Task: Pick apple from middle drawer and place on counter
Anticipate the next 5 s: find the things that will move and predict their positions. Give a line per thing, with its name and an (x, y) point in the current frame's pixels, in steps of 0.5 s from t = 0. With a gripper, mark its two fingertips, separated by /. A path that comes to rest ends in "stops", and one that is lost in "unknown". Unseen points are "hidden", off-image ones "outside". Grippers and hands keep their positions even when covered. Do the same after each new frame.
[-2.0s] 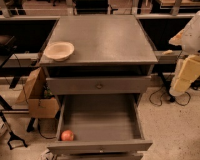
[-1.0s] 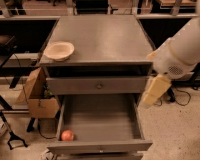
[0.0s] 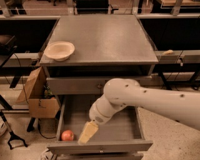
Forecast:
robot gripper: (81, 143)/(93, 106) (78, 141)/(92, 106) (76, 138)/(90, 107) (75, 130)/(90, 105) (75, 124)/(92, 104) (77, 126)/(94, 109) (77, 127)/(93, 112) (73, 133)/(89, 116) (67, 138)/(83, 122) (62, 141)/(78, 124) (59, 139)/(76, 123)

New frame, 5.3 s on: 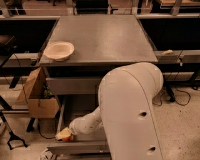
red apple: (67, 137) (67, 137) (67, 137) (67, 136) (69, 133) (72, 125) (73, 122) hidden hidden hidden hidden
robot gripper: (57, 138)/(75, 122) (56, 137)/(76, 121) (58, 136)/(77, 121) (61, 137)/(79, 122) (64, 137)/(82, 122) (62, 138)/(80, 123) (62, 139)/(78, 123) (60, 138)/(77, 123) (59, 137)/(75, 121) (62, 136)/(76, 119) (65, 133)/(77, 117)

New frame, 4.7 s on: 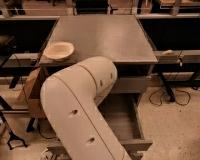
red apple: hidden hidden hidden hidden hidden (73, 125) (75, 128) (77, 131) (78, 131) (79, 131) (80, 130)
robot gripper: (63, 135)/(76, 119) (65, 133)/(77, 116) (66, 132)/(78, 115) (70, 131)/(80, 115) (74, 131)/(82, 114) (76, 132)/(84, 115) (76, 139)/(85, 118) (78, 139)/(85, 115) (78, 139)/(85, 115) (78, 138)/(84, 114) (78, 138)/(83, 115)

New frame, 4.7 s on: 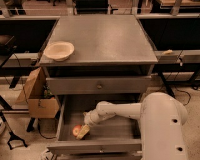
red apple: (79, 131) (80, 129) (82, 125) (81, 126) (80, 126) (75, 124) (72, 123) (70, 122) (76, 118) (88, 110) (98, 95)
robot gripper: (78, 138)/(84, 114) (78, 138)/(83, 116) (77, 134)/(82, 117) (76, 134)/(82, 119) (76, 133)/(81, 119) (71, 132)/(76, 116) (67, 131)/(72, 115) (65, 131)/(70, 114) (72, 127)/(77, 110) (84, 120)/(89, 101) (93, 105)/(99, 86)

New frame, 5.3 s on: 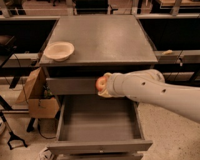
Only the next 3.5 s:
red apple: (104, 84) (109, 69) (113, 57) (116, 48) (117, 42) (117, 42) (117, 42) (145, 43)
robot gripper: (98, 94)/(105, 75) (103, 79)/(111, 58) (107, 67)/(116, 47) (109, 58)/(119, 39) (110, 52)/(120, 33) (110, 50)/(120, 33) (109, 51)/(120, 33) (108, 55)/(130, 26)

